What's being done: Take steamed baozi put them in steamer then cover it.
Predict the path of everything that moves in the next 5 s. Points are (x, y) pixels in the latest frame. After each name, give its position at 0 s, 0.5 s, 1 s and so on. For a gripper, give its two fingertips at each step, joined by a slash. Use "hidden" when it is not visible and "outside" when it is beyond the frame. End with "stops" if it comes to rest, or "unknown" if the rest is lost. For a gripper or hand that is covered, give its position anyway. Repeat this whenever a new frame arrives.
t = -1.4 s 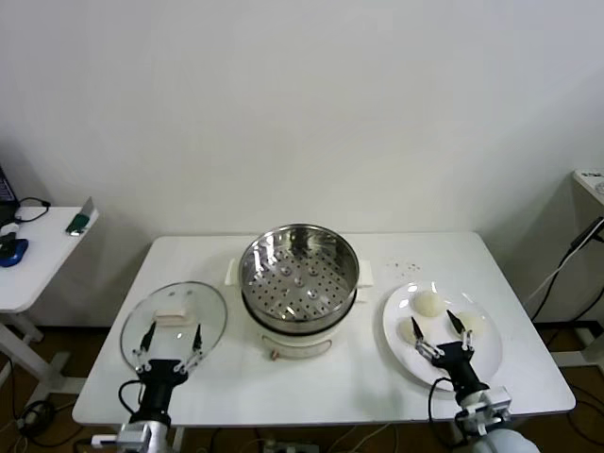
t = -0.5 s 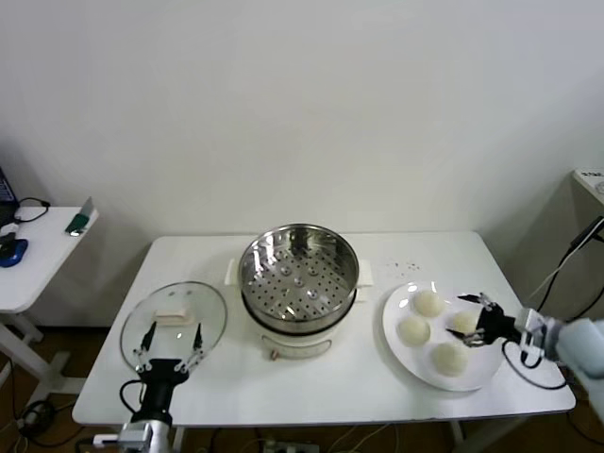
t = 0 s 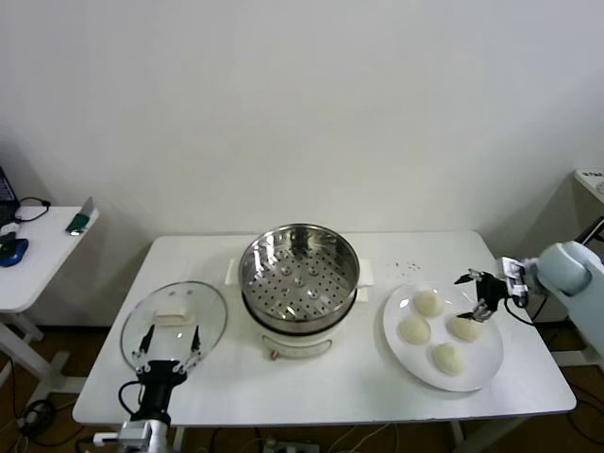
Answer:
white baozi: (428, 303) (428, 303) (427, 303) (427, 303) (406, 265) (386, 227) (336, 222) (304, 244) (298, 257) stops
robot's left gripper: (153, 326)/(195, 327) (147, 328)/(190, 329) (146, 330)/(188, 330) (145, 331)/(187, 331) (142, 332)/(185, 332) (143, 332)/(186, 332) (138, 336)/(182, 336) (137, 342)/(181, 342) (136, 347)/(179, 347) stops
robot's right gripper: (453, 283)/(455, 316) (438, 285)/(446, 315) (425, 290)/(434, 318) (422, 293)/(431, 316) (416, 270)/(429, 293) (370, 217)/(394, 235) (311, 222)/(340, 228) (285, 249)/(314, 250) (282, 261)/(312, 261) (284, 251)/(317, 252) (314, 217)/(344, 238)

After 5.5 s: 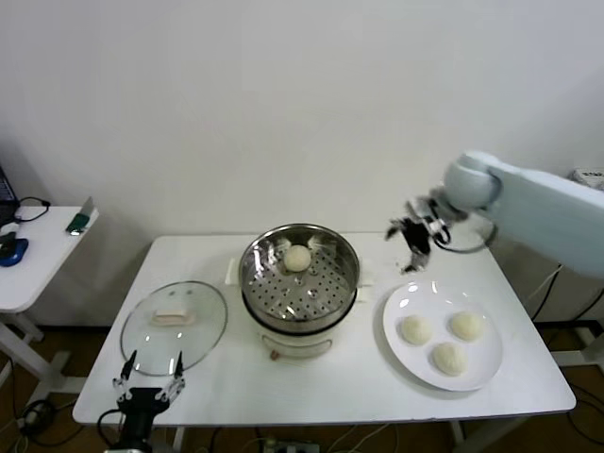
white baozi: (414, 329) (414, 329) (414, 329) (414, 329) (413, 321) (406, 276) (365, 231) (307, 232) (279, 266) (273, 285) (273, 285)
robot's left gripper: (135, 352)/(179, 353) (134, 356)/(178, 357) (134, 361)/(178, 361) (133, 364)/(176, 364) (130, 365)/(174, 365) (131, 366)/(176, 366) (140, 361)/(184, 363) stops
robot's right gripper: (396, 253)/(408, 286) (424, 304)/(433, 337) (418, 314)/(425, 346) (410, 316)/(416, 347) (410, 315)/(416, 342) (405, 273)/(411, 299) (356, 208)/(362, 235) (292, 223)/(298, 249) (270, 263)/(277, 289) (266, 273)/(274, 303) (286, 252)/(296, 282)

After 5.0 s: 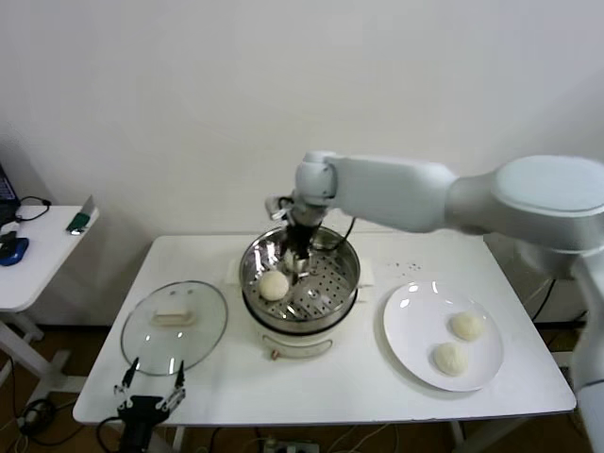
white baozi: (449, 358) (449, 358) (449, 358) (449, 358) (449, 358) (448, 357) (447, 344) (416, 269) (351, 235) (322, 277) (308, 299)
robot's left gripper: (137, 360)/(181, 362) (139, 358)/(183, 361) (138, 363)/(182, 365) (138, 367)/(182, 370) (138, 370)/(182, 372) (138, 371)/(181, 373) (137, 373)/(180, 374) (141, 371)/(184, 373) (142, 371)/(185, 373) (136, 377)/(179, 378) (137, 380)/(180, 381)
robot's right gripper: (286, 252)/(296, 282) (361, 248)/(374, 281) (422, 308)/(435, 344) (448, 335)/(461, 372) (444, 340)/(457, 375) (440, 344)/(451, 375) (435, 331)/(449, 360) (398, 261)/(424, 281) (330, 239)/(362, 245) (295, 285)/(327, 282) (290, 310)/(323, 304)

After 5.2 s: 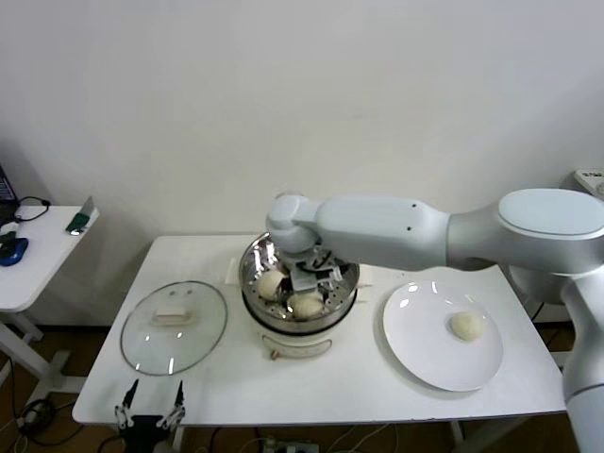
white baozi: (466, 326) (466, 326) (466, 326) (466, 326) (466, 326) (466, 326) (466, 325) (463, 309) (421, 251) (387, 248) (357, 261)
robot's left gripper: (137, 381)/(180, 382) (138, 383)/(181, 385) (144, 380)/(187, 382) (144, 382)/(187, 385) (141, 386)/(184, 389) (142, 388)/(185, 391) (140, 390)/(183, 393) (141, 389)/(184, 392) (152, 380)/(194, 384) (161, 365)/(204, 372) (155, 356)/(198, 362)
robot's right gripper: (286, 311)/(323, 305) (289, 282)/(327, 280) (357, 241)/(389, 260) (428, 271)/(446, 301) (463, 302)/(476, 334) (464, 307)/(475, 339) (460, 311)/(470, 340) (458, 305)/(467, 331) (420, 239)/(426, 265) (350, 222)/(356, 248) (325, 247)/(331, 273)

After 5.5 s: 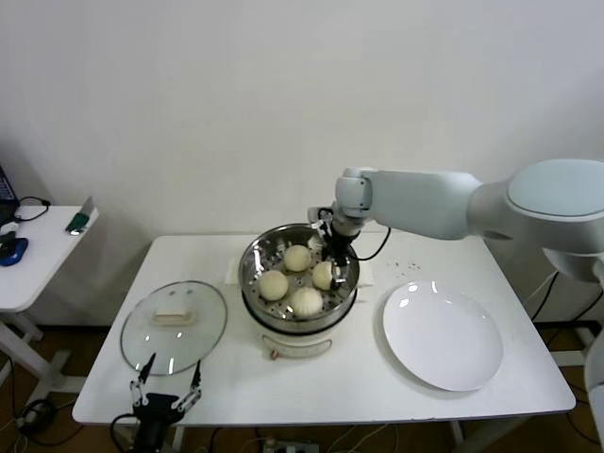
round glass lid: (174, 327) (174, 327) (174, 327) (174, 327) (174, 327) (174, 327) (174, 327) (174, 327) (169, 327) (158, 324) (146, 322)
robot's left gripper: (155, 355)/(198, 362) (155, 355)/(198, 362) (150, 356)/(194, 362) (145, 352)/(190, 358) (144, 335)/(185, 348) (161, 318)/(182, 340) (166, 300)/(176, 321) (169, 295)/(175, 315) (170, 288)/(175, 306) (173, 298)/(175, 303) (162, 296)/(162, 298)
robot's right gripper: (323, 261)/(330, 290) (321, 252)/(328, 282) (330, 224)/(332, 257) (350, 197)/(335, 228) (402, 197)/(372, 214) (450, 239)/(416, 245) (464, 262)/(429, 267) (462, 272)/(428, 276) (457, 277)/(423, 282) stops

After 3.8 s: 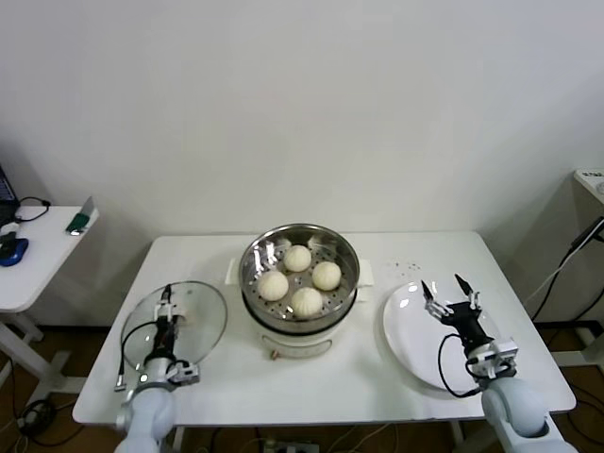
round glass lid: (174, 327) (162, 325) (151, 323) (140, 317) (134, 297) (192, 272) (250, 264) (282, 266) (297, 270) stops
robot's left gripper: (169, 287)/(175, 307) (173, 293)/(176, 304) (170, 299)/(171, 301) (140, 289)/(141, 291) (122, 267)/(124, 269) (187, 237)/(188, 240) (249, 226)/(249, 229) (285, 231)/(286, 234) (295, 235)/(295, 238) (302, 236)/(302, 238) (301, 236)/(301, 238)
robot's right gripper: (459, 275)/(425, 280) (452, 279)/(418, 284) (452, 278)/(419, 284) (453, 277)/(420, 283) (450, 277)/(418, 283) (446, 280)/(414, 286) (453, 281)/(421, 287) (461, 283)/(428, 288) (463, 284)/(431, 289) stops

